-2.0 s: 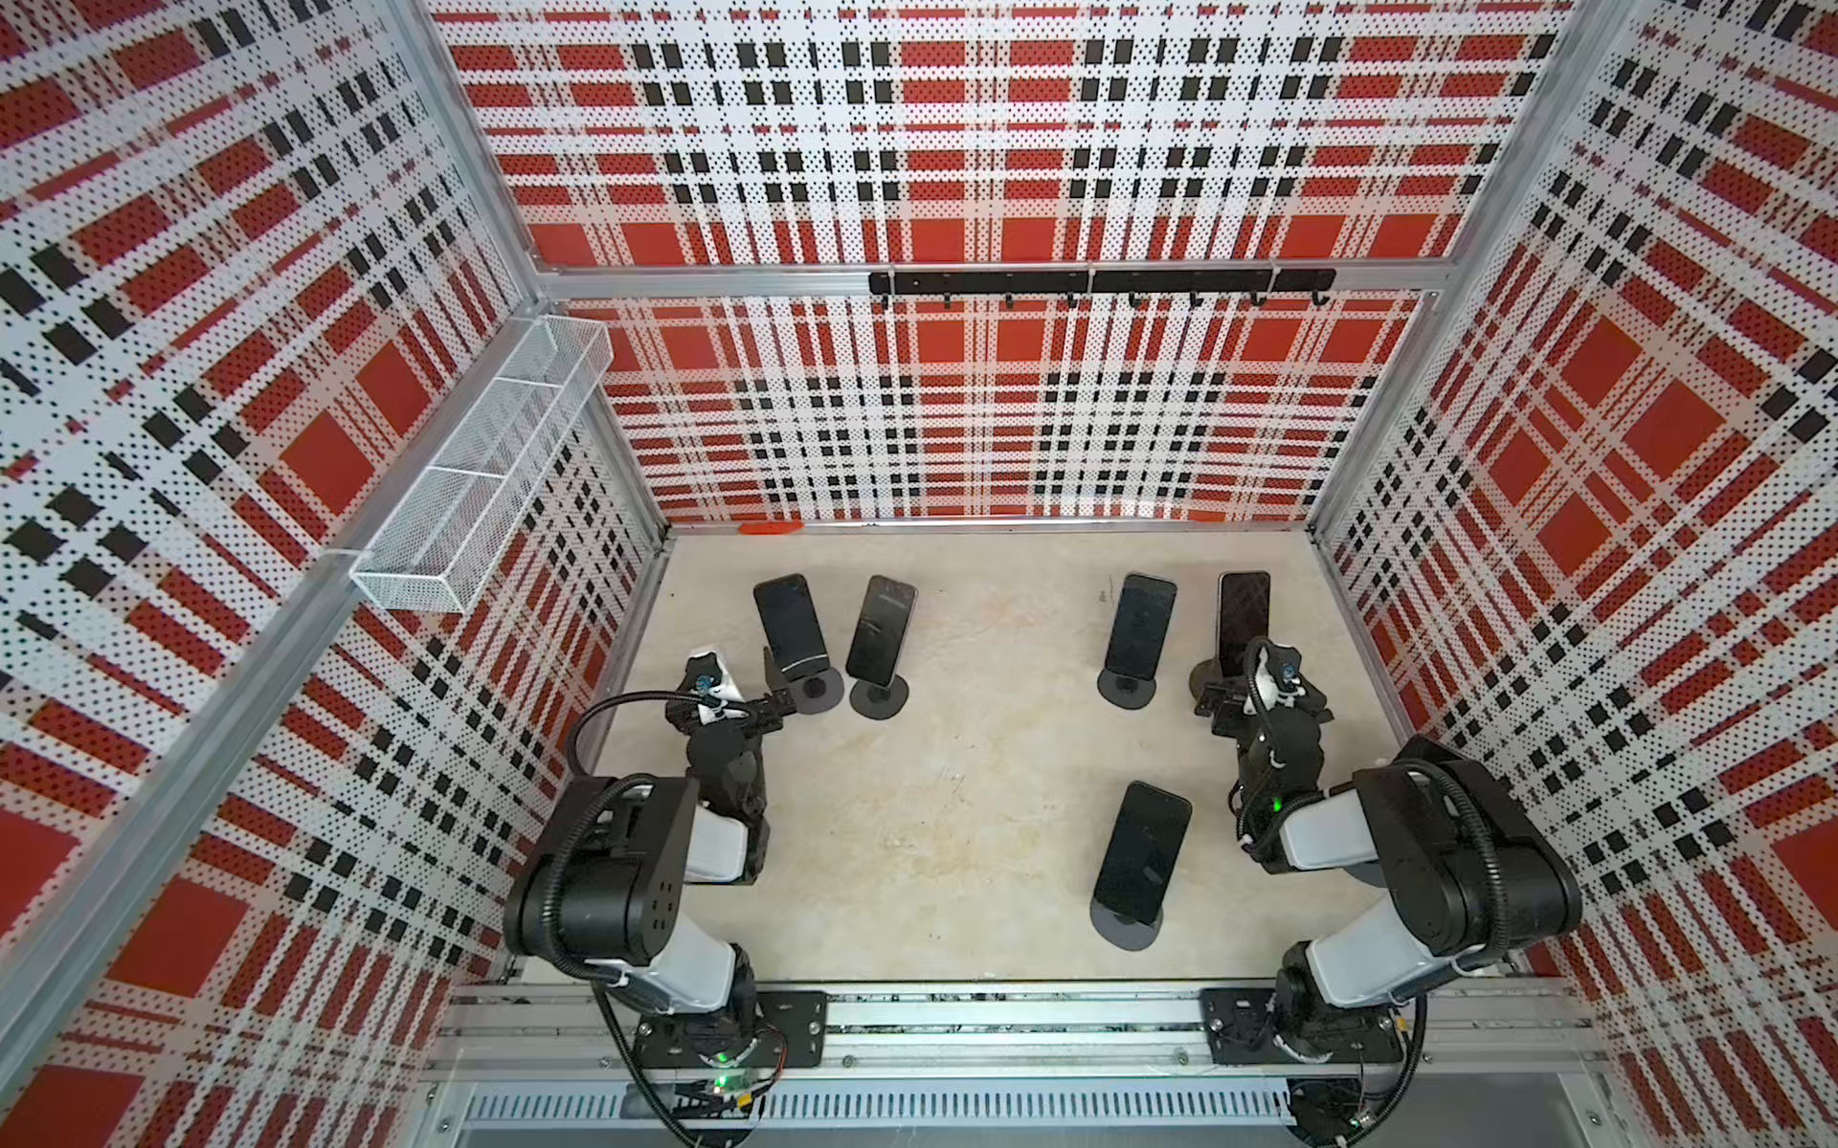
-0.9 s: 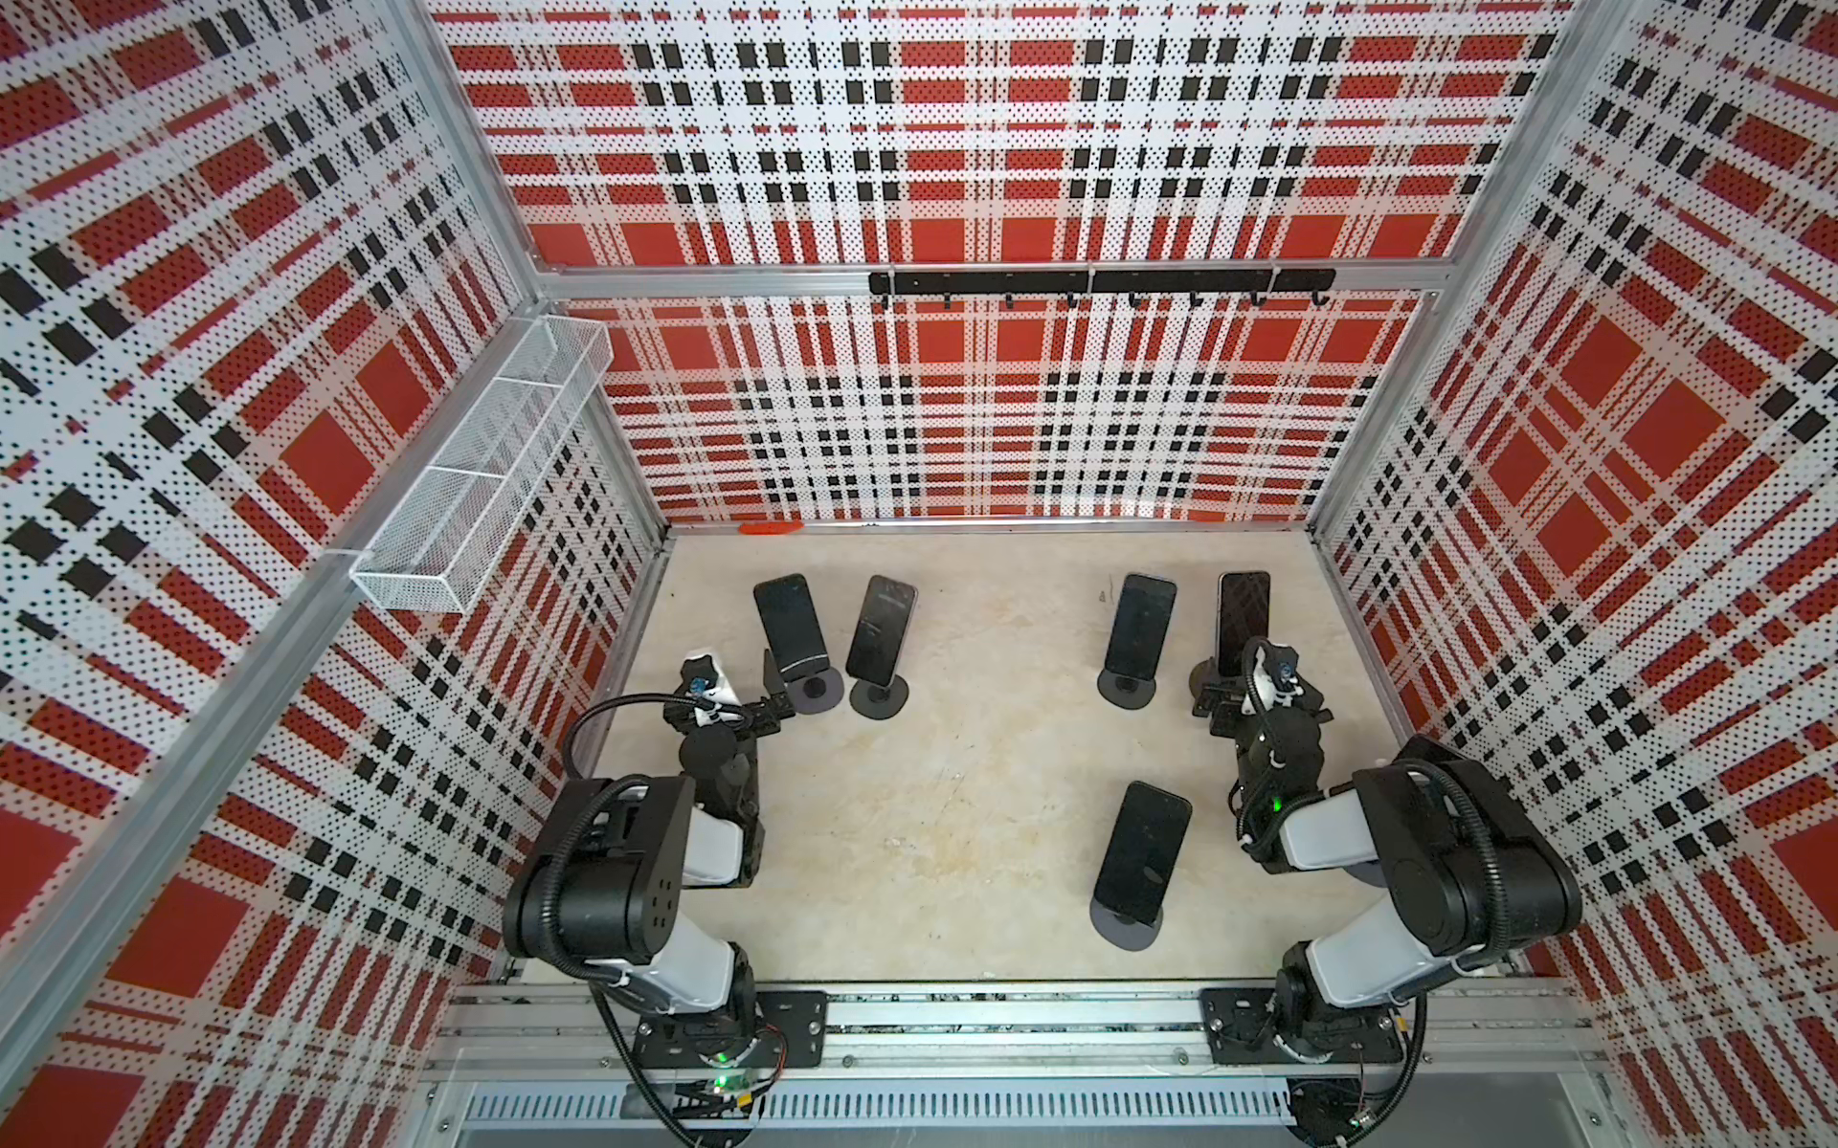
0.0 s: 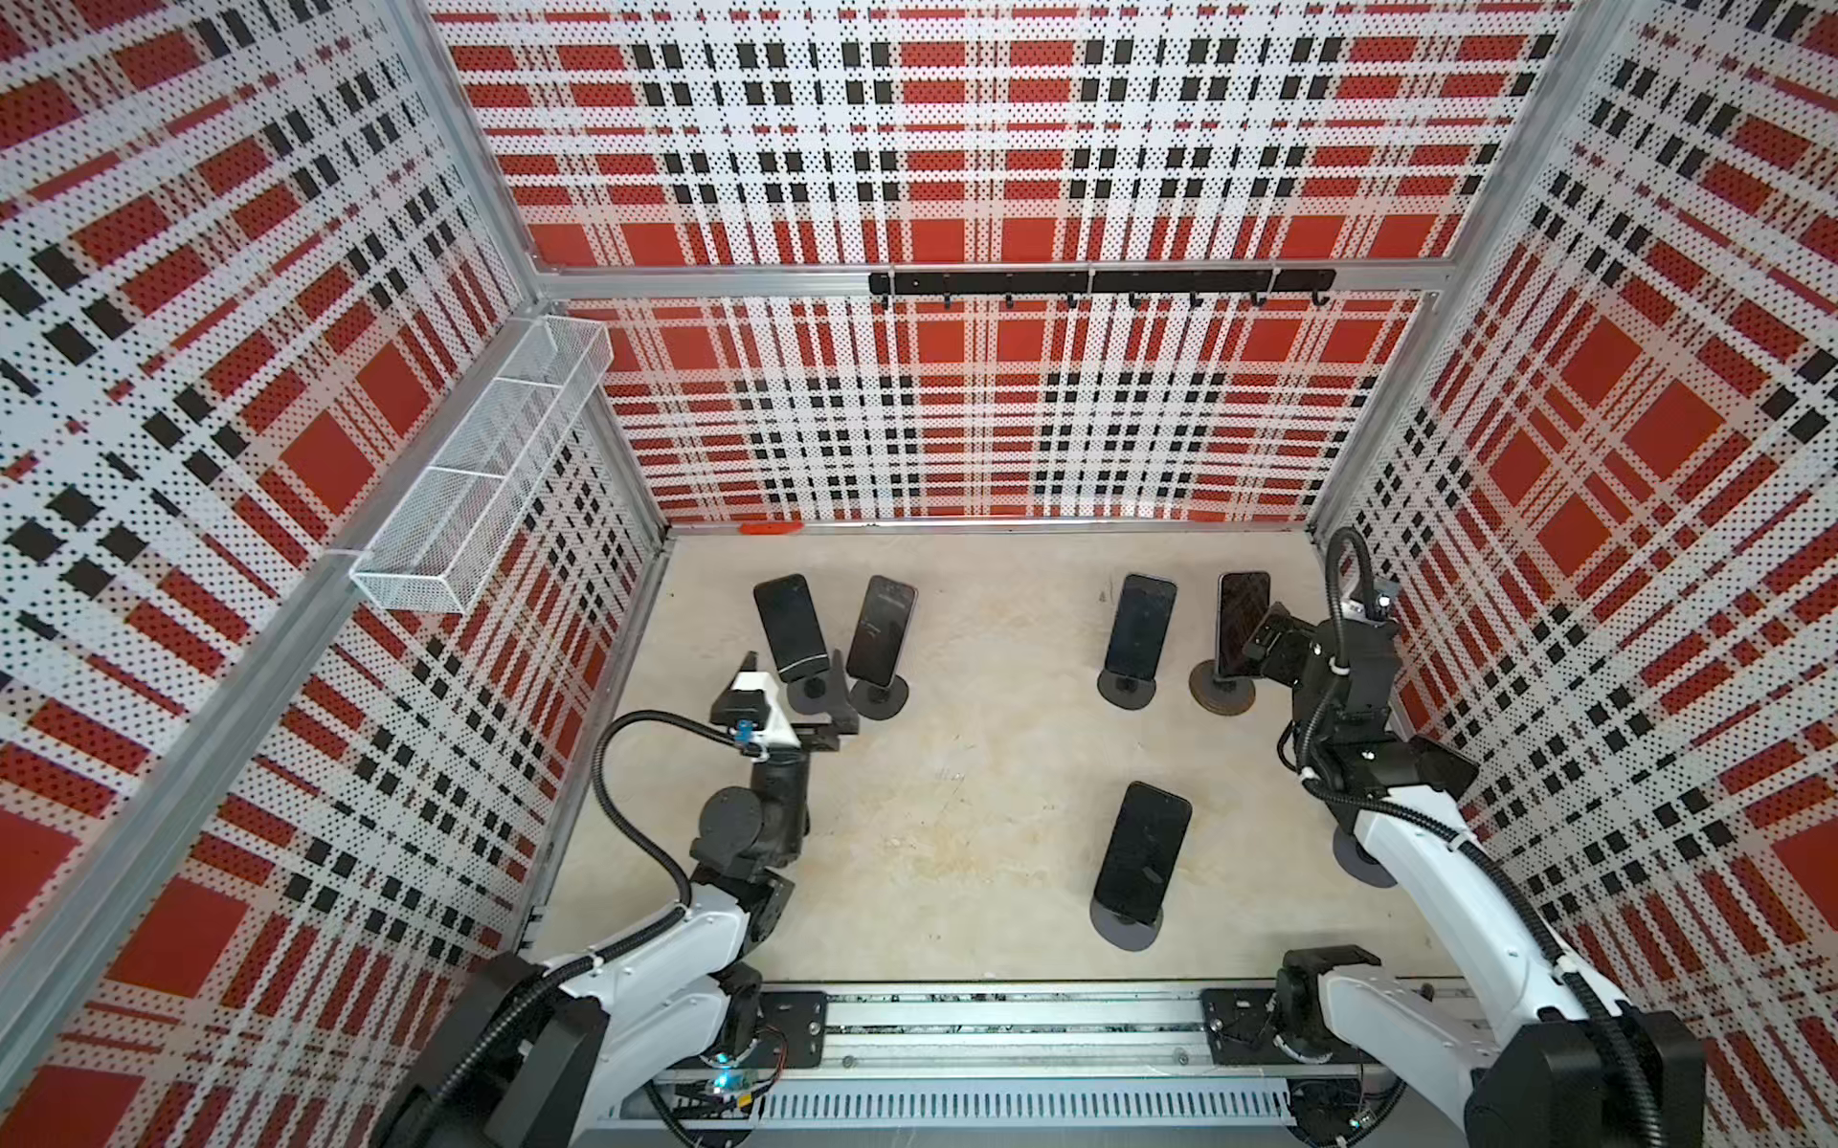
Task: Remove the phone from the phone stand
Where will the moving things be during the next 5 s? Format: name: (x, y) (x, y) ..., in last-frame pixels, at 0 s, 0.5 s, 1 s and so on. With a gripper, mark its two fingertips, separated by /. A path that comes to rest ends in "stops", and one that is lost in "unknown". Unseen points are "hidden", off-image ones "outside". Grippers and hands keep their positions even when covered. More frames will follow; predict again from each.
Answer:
robot's left gripper: (757, 654)/(840, 654) (890, 681)/(964, 709) (868, 679)/(942, 695) (856, 681)/(930, 693) (853, 683)/(926, 694) (861, 685)/(933, 699) (855, 683)/(925, 693) (887, 686)/(953, 700) (908, 701)/(974, 719) stops
robot's right gripper: (1277, 606)/(1356, 639) (1297, 652)/(1375, 699) (1268, 671)/(1347, 714) (1120, 732)/(1190, 755) (1115, 772)/(1184, 805) (1118, 791)/(1184, 826) (1126, 813)/(1191, 845) (1128, 807)/(1192, 840) (1156, 784)/(1225, 837) (1128, 773)/(1212, 810) (1125, 788)/(1209, 822)

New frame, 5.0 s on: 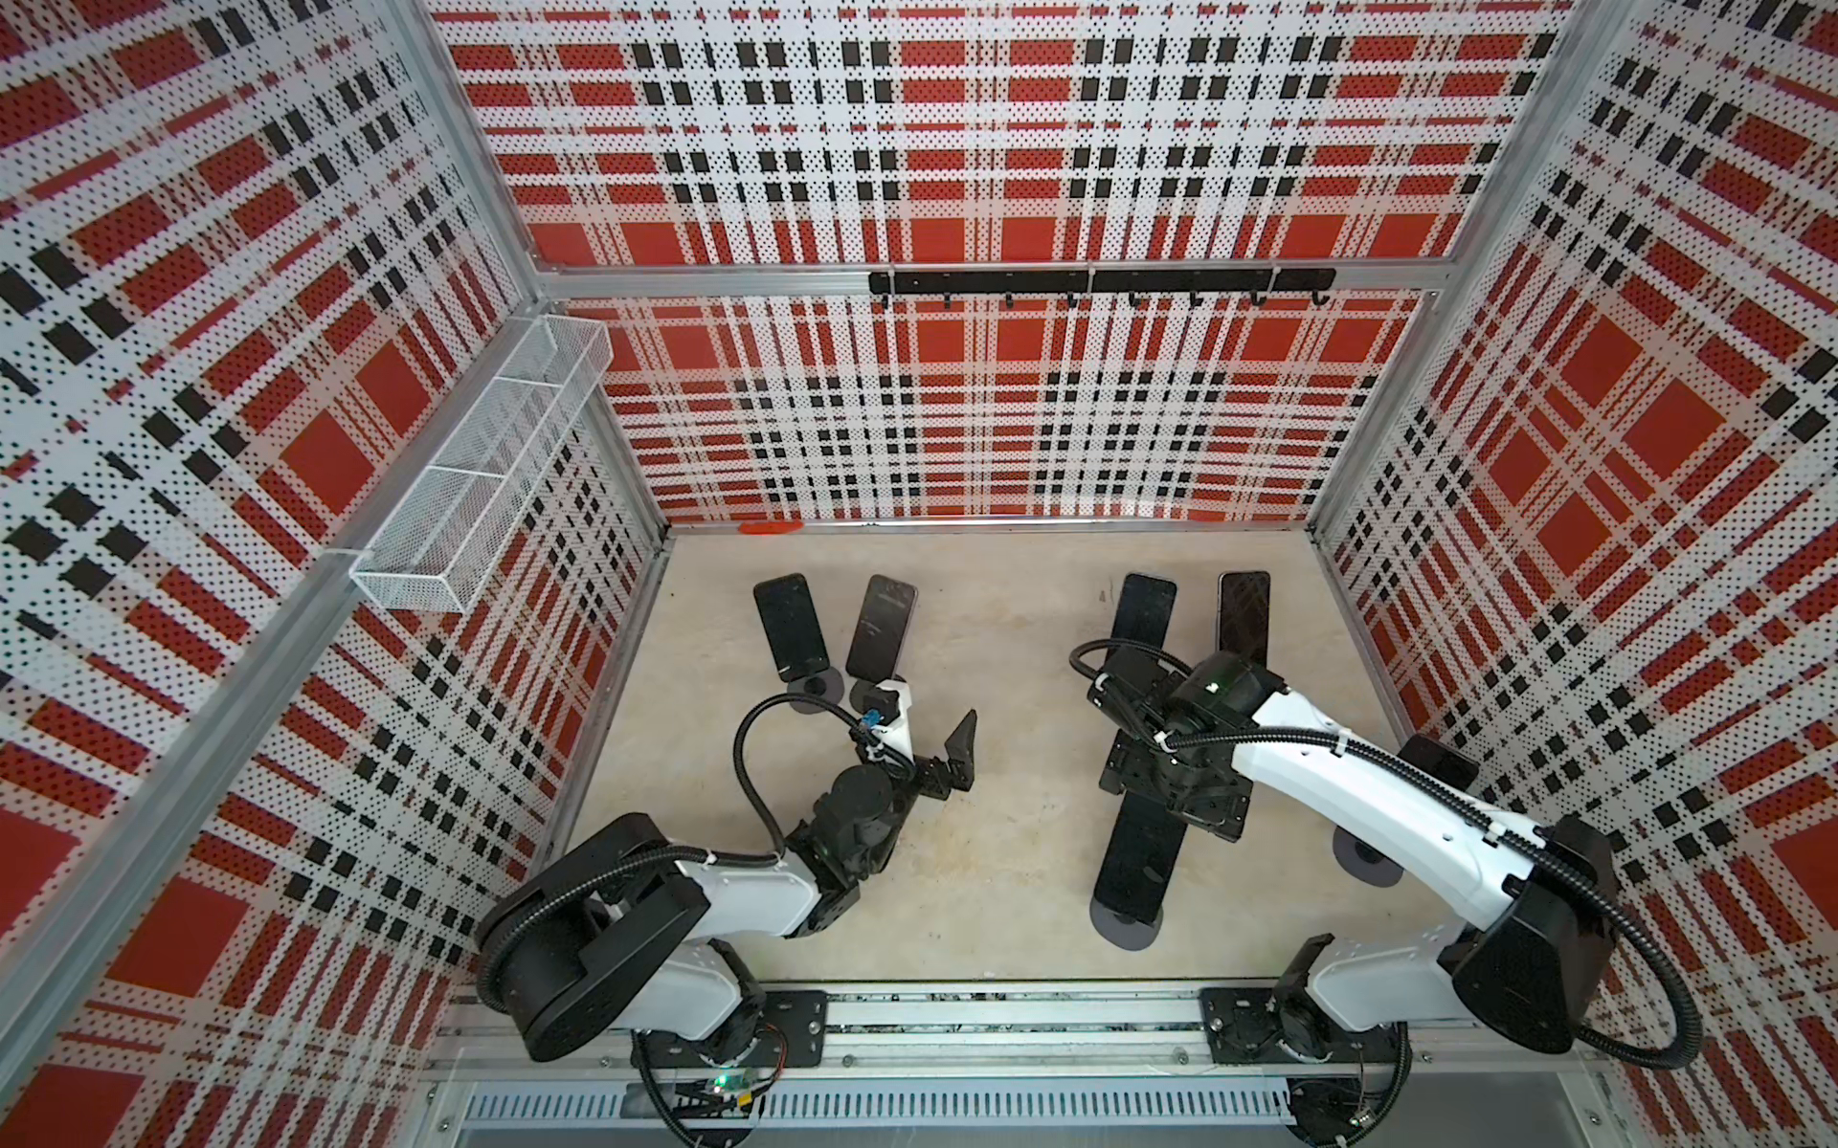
black phone: (1143, 852) (1143, 852) (1143, 852) (1143, 852) (1146, 844) (1135, 790) (1123, 745) (1121, 777) (1106, 794) stops
robot's right gripper: (1125, 787)/(1209, 822) (1116, 803)/(1196, 839) (1114, 820)/(1182, 849) (1118, 823)/(1178, 849) (1118, 814)/(1179, 835) (1103, 762)/(1166, 776) (1090, 727)/(1150, 730) (1090, 765)/(1145, 761) (1070, 779)/(1121, 772) stops

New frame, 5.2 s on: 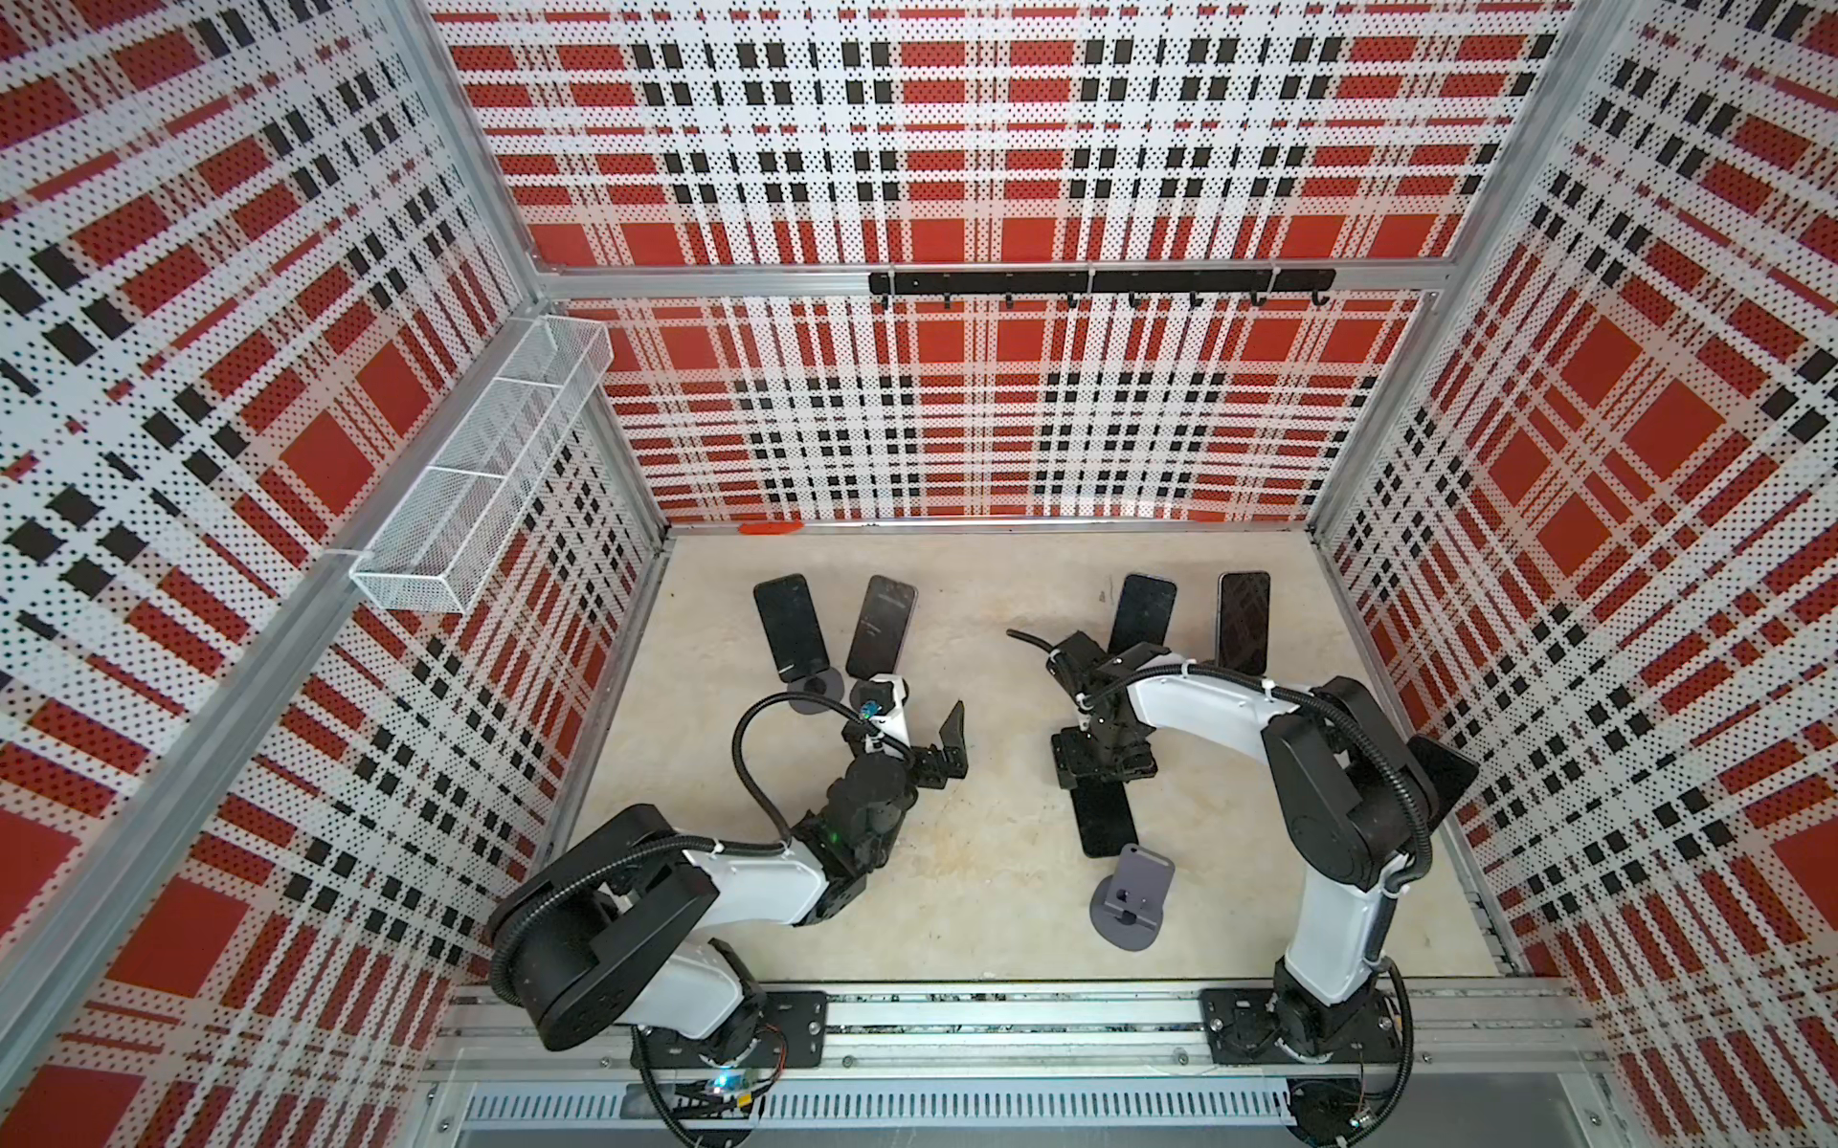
purple-grey phone stand: (1131, 898) (1131, 898) (1131, 898) (1131, 898) (1131, 898) (1131, 898) (1131, 898) (1131, 898) (1134, 873) (1139, 832) (1110, 762)
robot's right gripper: (1065, 784)/(1119, 778) (1059, 760)/(1122, 762) (1127, 739)/(1208, 763) (1102, 840)/(1184, 867) (1110, 871)/(1184, 903) (1099, 874)/(1170, 910) (1103, 884)/(1166, 911) (1105, 888)/(1160, 907) (1109, 888)/(1158, 904) (1116, 837)/(1166, 850) (1109, 715)/(1156, 727)

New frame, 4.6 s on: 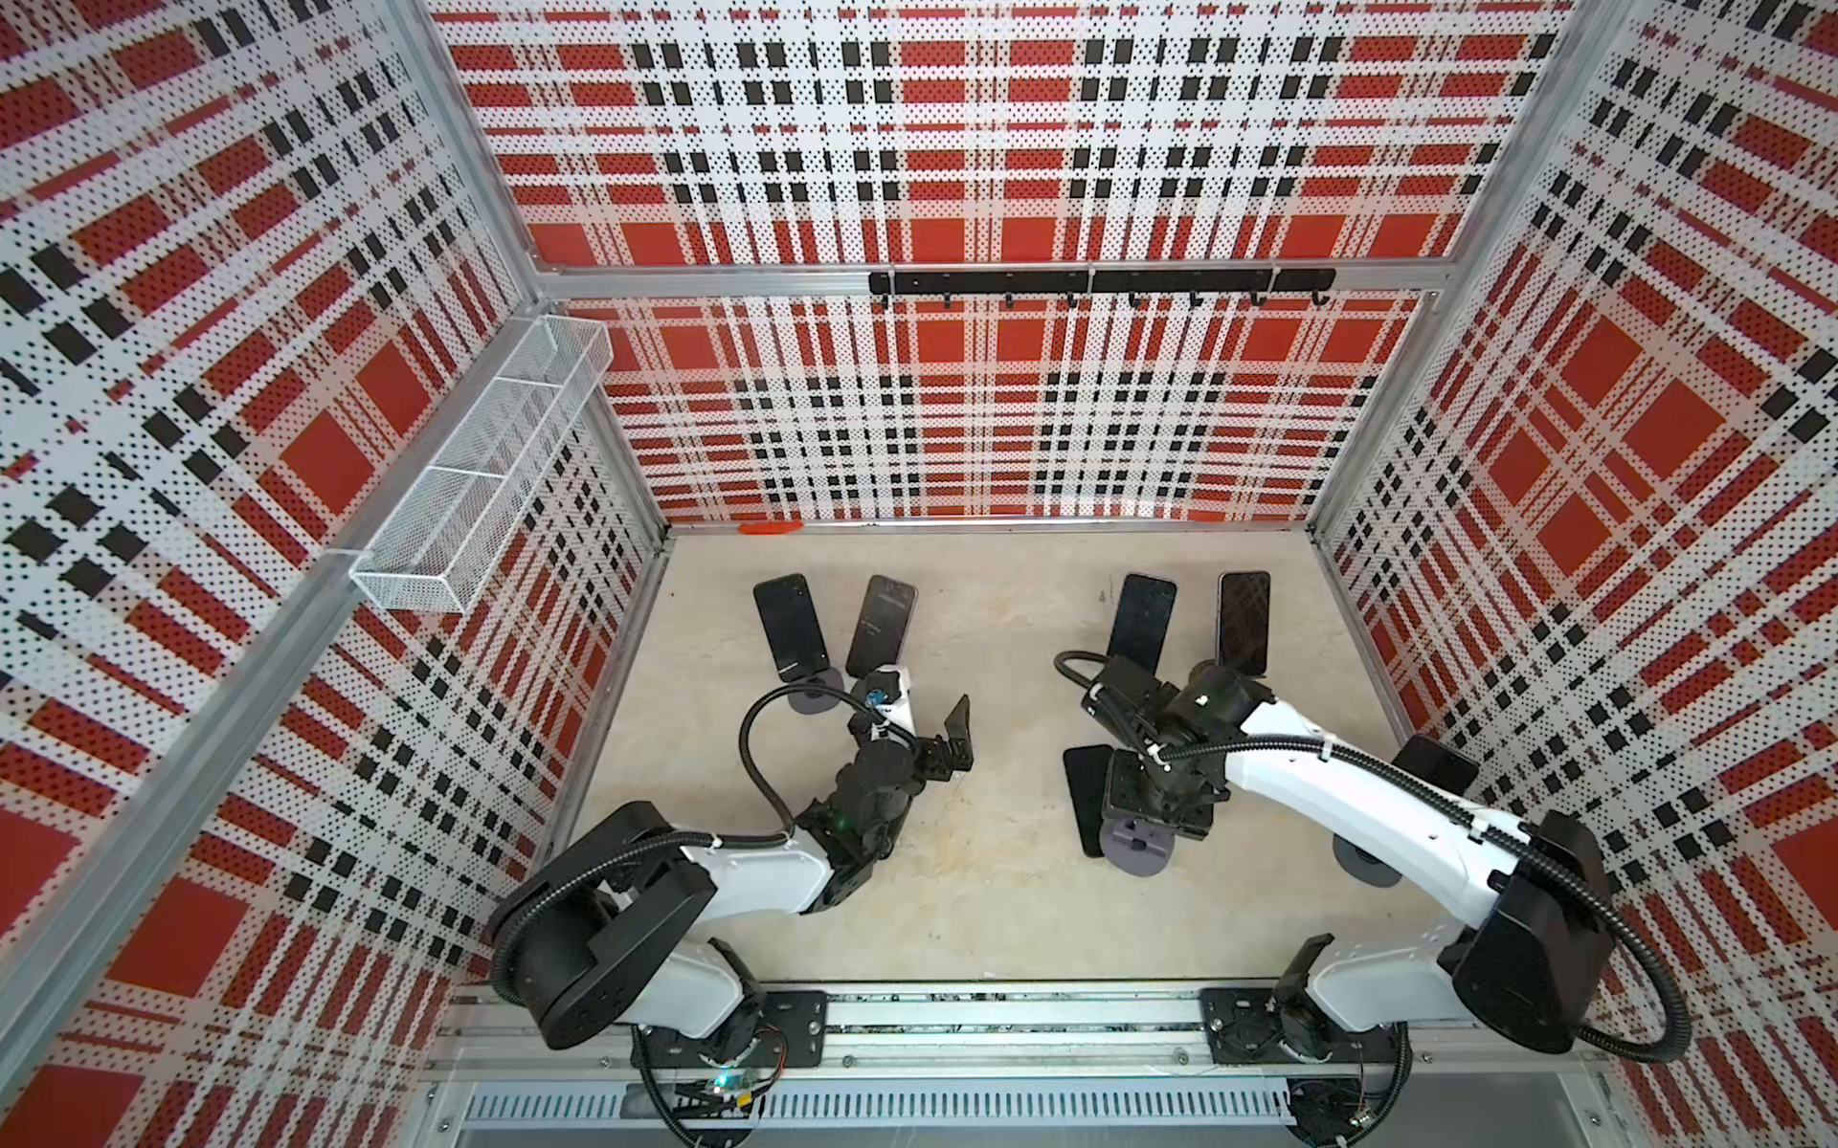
purple-grey phone stand: (1140, 824) (1103, 746) (1066, 668) (1049, 644) stops
robot's right gripper: (1118, 814)/(1168, 826) (1088, 684)/(1134, 694) (1026, 610)/(1067, 617) (1033, 638)/(1072, 646) (1024, 644)/(1076, 655) (1016, 598)/(1074, 614) (1074, 551)/(1147, 569) (1107, 563)/(1178, 580) (1113, 584)/(1184, 598) (1117, 604)/(1184, 619) (1112, 606)/(1169, 620)

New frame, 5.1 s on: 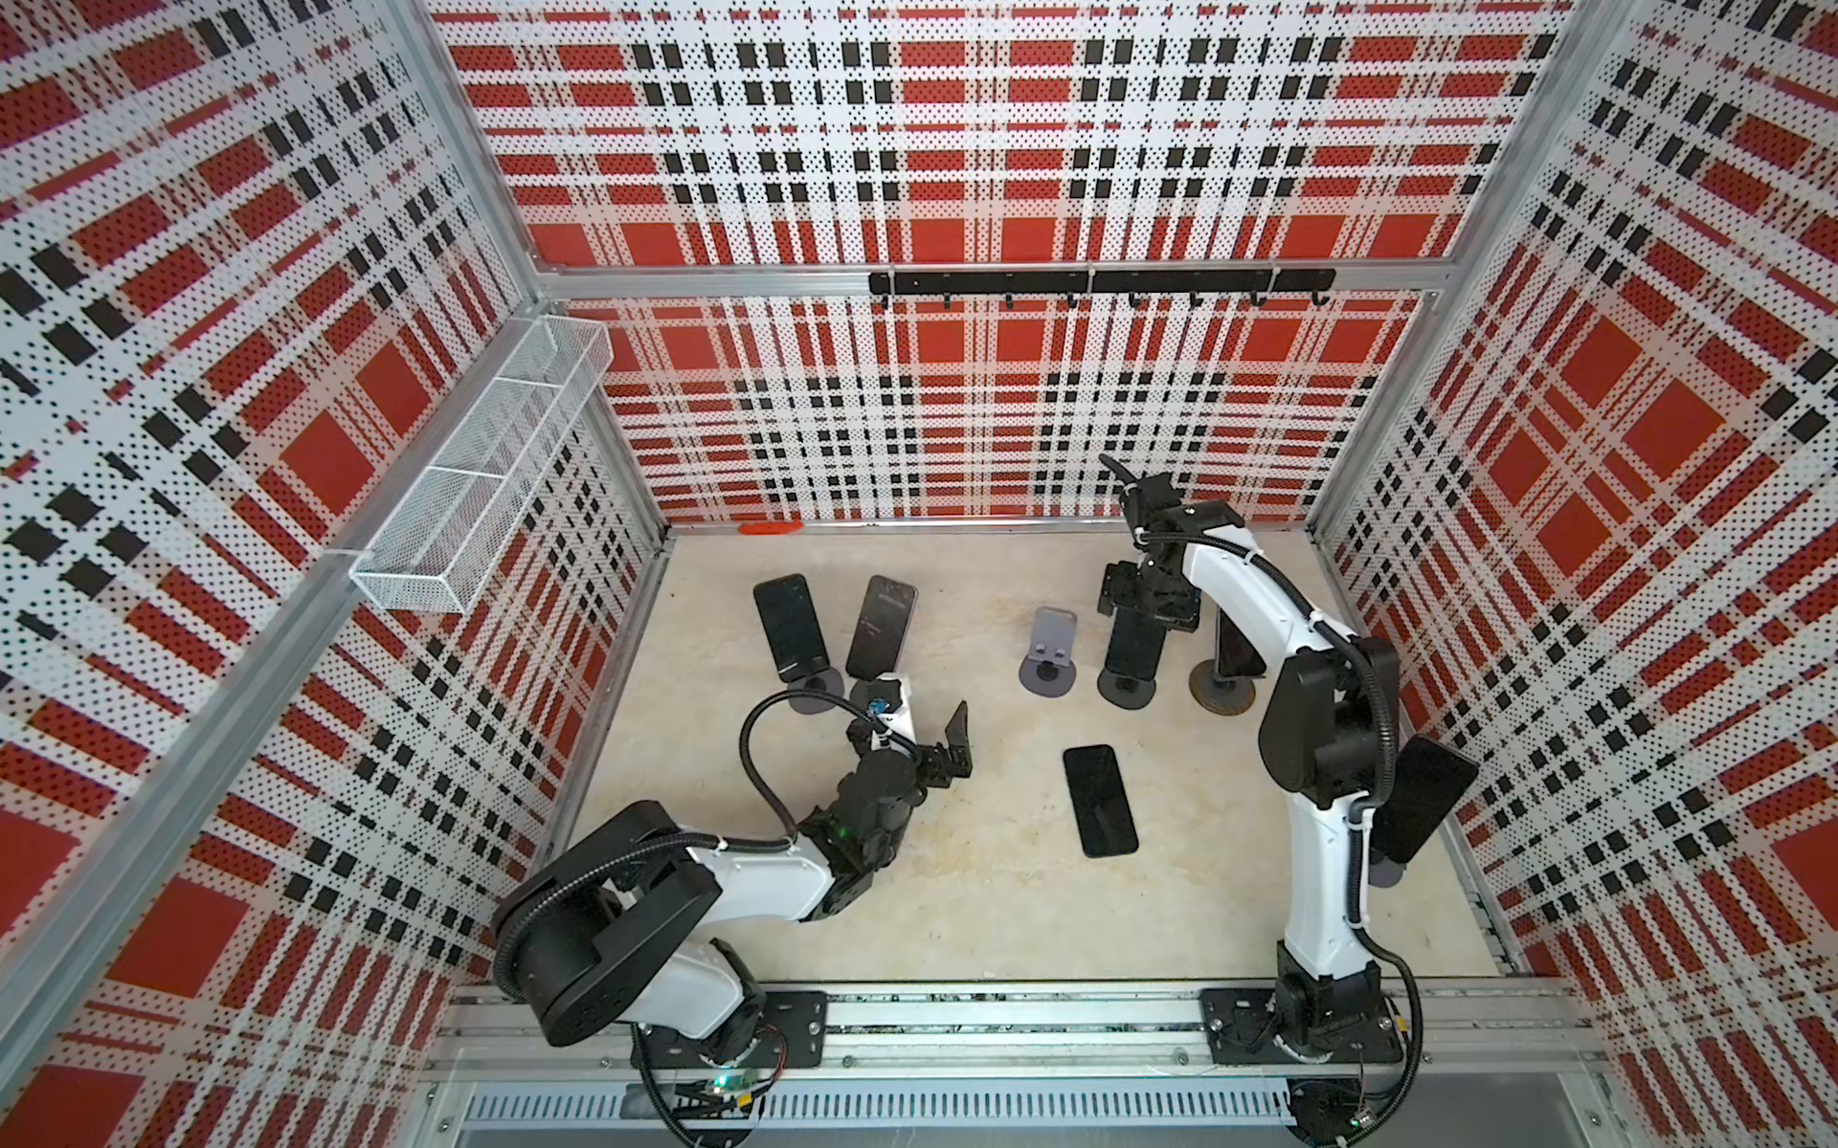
black phone: (1140, 626) (1140, 626) (1140, 626) (1149, 611) (1147, 607) (1082, 673) (1029, 756) (1025, 818) stops
robot's left gripper: (896, 703)/(965, 707) (896, 703)/(966, 708) (897, 702)/(967, 707) (897, 702)/(967, 707) (881, 689)/(953, 692) (865, 692)/(938, 692) stops
robot's right gripper: (1112, 609)/(1169, 622) (1115, 608)/(1164, 619) (1117, 609)/(1166, 619) (1126, 589)/(1176, 600) (1130, 572)/(1181, 588) (1042, 655)/(1095, 660) (986, 739)/(1039, 737) (990, 801)/(1042, 795) stops

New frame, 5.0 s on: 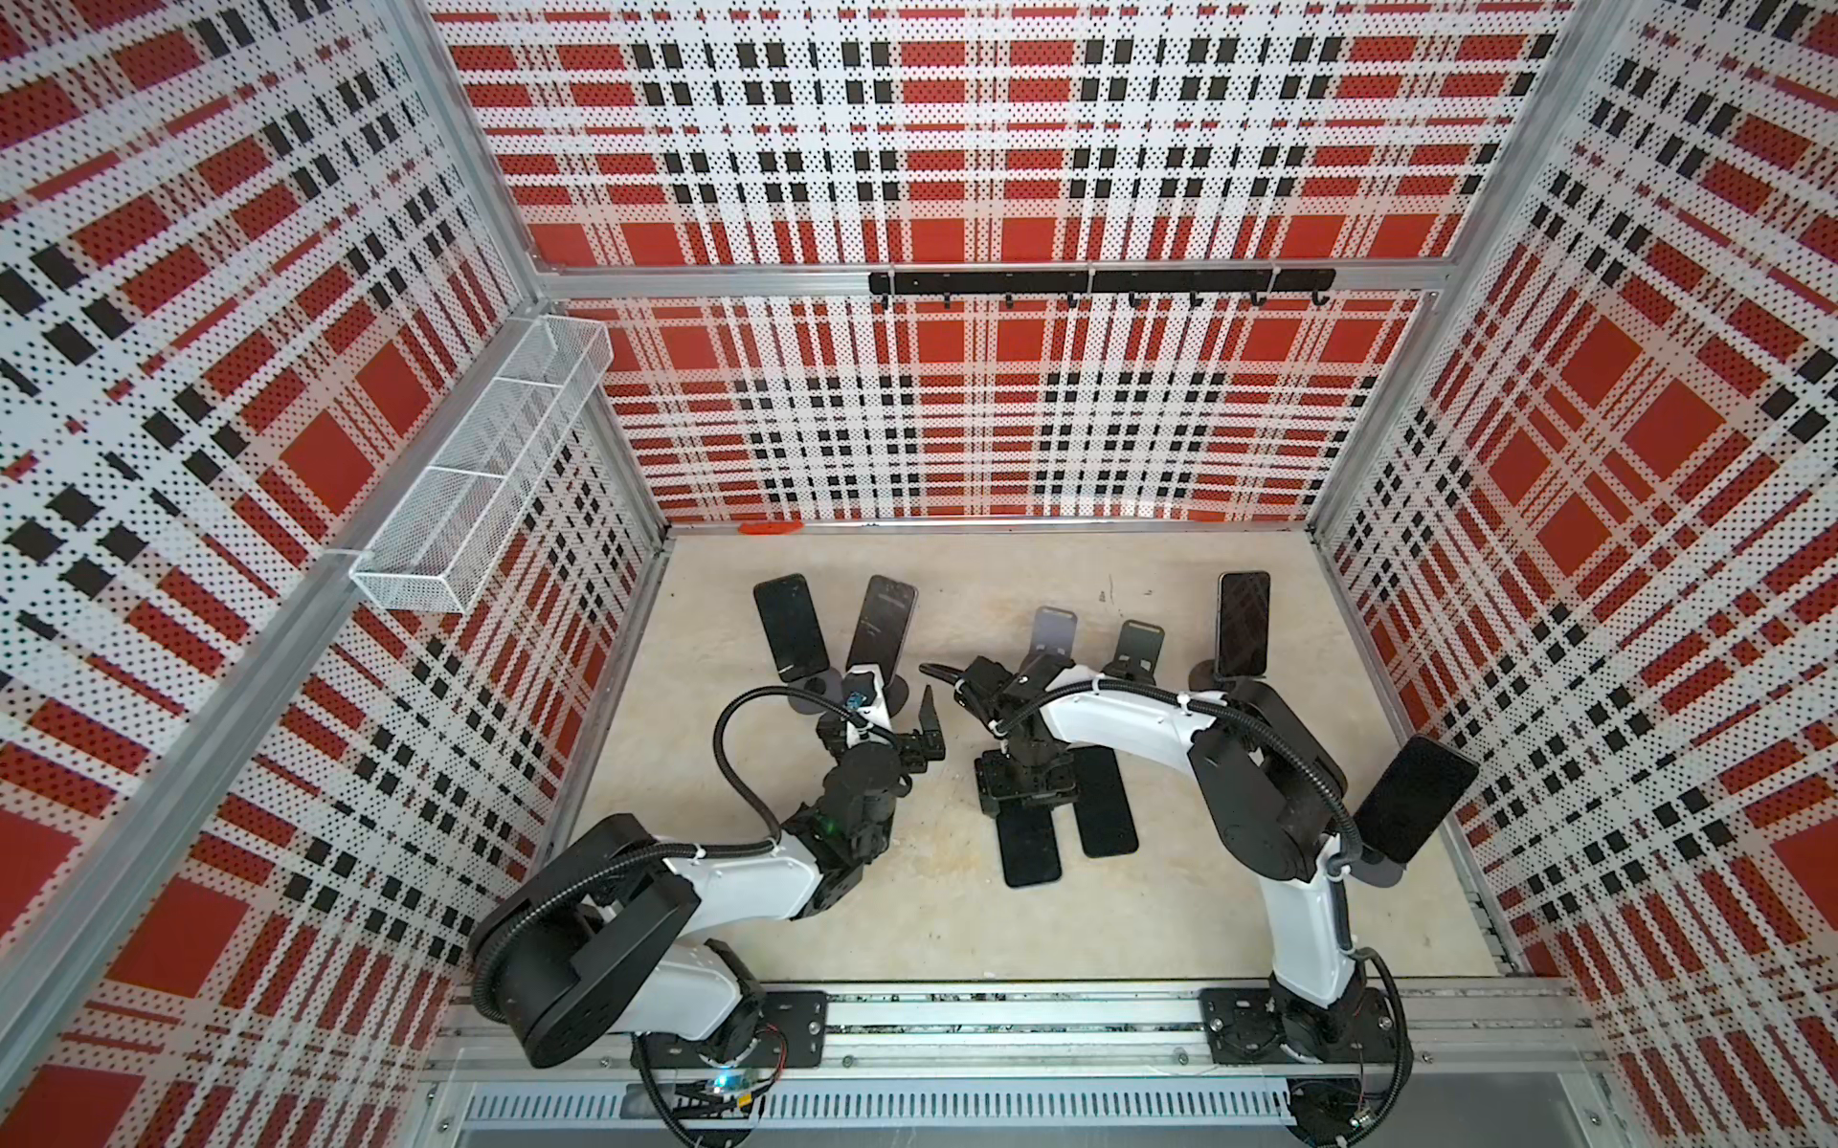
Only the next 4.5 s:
robot's right gripper: (993, 811)/(1047, 805) (992, 811)/(1048, 805) (996, 809)/(1051, 802) (991, 783)/(1051, 779) (1031, 679)/(1103, 684) (1109, 614)/(1189, 629) (1142, 614)/(1227, 615) (1207, 598)/(1288, 605) (1215, 579)/(1288, 581) (1208, 598)/(1276, 595)

